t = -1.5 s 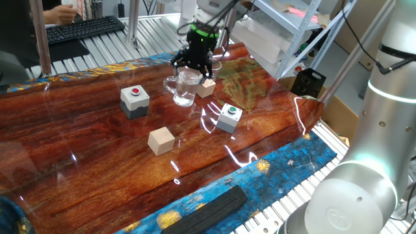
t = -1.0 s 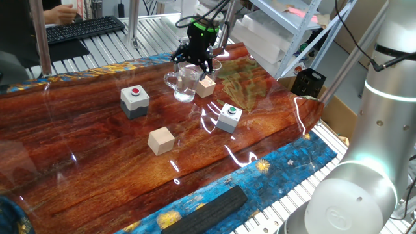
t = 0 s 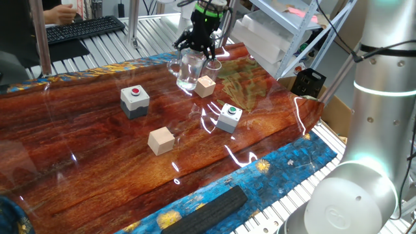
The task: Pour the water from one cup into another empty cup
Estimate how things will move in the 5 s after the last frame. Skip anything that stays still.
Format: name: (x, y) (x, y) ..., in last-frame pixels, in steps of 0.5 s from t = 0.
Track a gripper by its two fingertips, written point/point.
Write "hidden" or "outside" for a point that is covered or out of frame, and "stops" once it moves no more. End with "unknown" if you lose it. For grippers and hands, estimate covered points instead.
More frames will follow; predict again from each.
gripper: (179, 60)/(202, 67) (180, 56)/(202, 64) (181, 55)/(203, 63) (180, 55)/(203, 63) (180, 55)/(203, 64) (181, 55)/(203, 64) (181, 53)/(203, 64) (182, 54)/(203, 65) stops

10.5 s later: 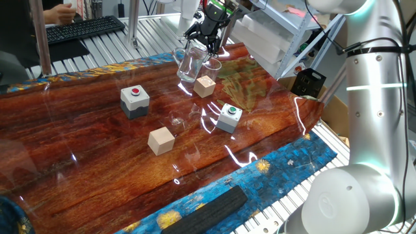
clear glass mug with handle: (192, 62) (192, 63) (192, 63) (195, 64) (199, 64) (201, 64) stops
gripper: (184, 51)/(202, 64) (185, 51)/(202, 63) (185, 51)/(203, 64) (190, 51)/(208, 64) (193, 52)/(210, 66) (196, 53)/(213, 66) stops

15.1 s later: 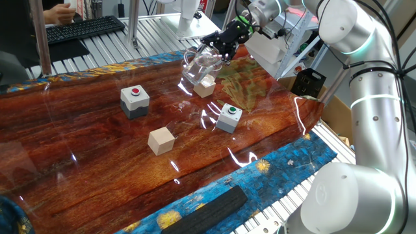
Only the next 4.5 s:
clear glass mug with handle: (202, 65) (202, 64) (204, 63) (207, 60) (207, 60) (197, 72) (197, 72) (200, 68) (190, 80) (194, 74)
gripper: (195, 55)/(211, 69) (195, 55)/(211, 68) (198, 52)/(214, 66) (201, 48)/(217, 62) (200, 48)/(217, 63) (187, 67)/(205, 82) (191, 59)/(209, 73) (193, 53)/(213, 67) (184, 68)/(204, 82) (186, 63)/(207, 76)

